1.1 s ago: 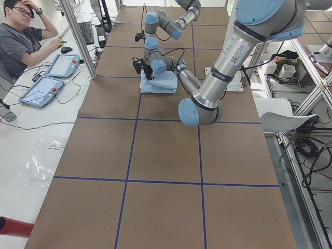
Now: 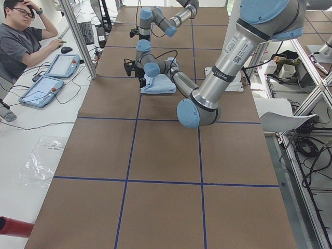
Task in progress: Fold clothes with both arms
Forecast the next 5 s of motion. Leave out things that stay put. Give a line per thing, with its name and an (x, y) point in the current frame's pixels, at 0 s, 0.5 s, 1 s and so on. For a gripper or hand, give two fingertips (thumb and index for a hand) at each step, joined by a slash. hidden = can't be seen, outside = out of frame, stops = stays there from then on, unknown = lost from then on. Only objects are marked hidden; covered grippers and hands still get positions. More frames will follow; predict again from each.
hand on the left: (23, 5)/(19, 1) (20, 7)/(16, 4) (18, 10)/(14, 7) (15, 13)/(11, 10) (16, 17)/(12, 13) (16, 19)/(12, 15) stops
robot's left gripper: (141, 87)/(137, 78) (138, 98)/(137, 87) (133, 124)/(138, 112) (134, 169)/(142, 154) (135, 189)/(143, 171) (138, 189)/(145, 172) (147, 185)/(152, 166) (148, 182)/(153, 163) stops
robot's right gripper: (142, 59)/(146, 54) (140, 42)/(143, 36) (147, 22)/(147, 16) (159, 11)/(156, 6) (160, 8)/(158, 3) (162, 6)/(162, 2) (164, 7)/(165, 4) (165, 8)/(166, 5) (167, 6)/(168, 3) stops

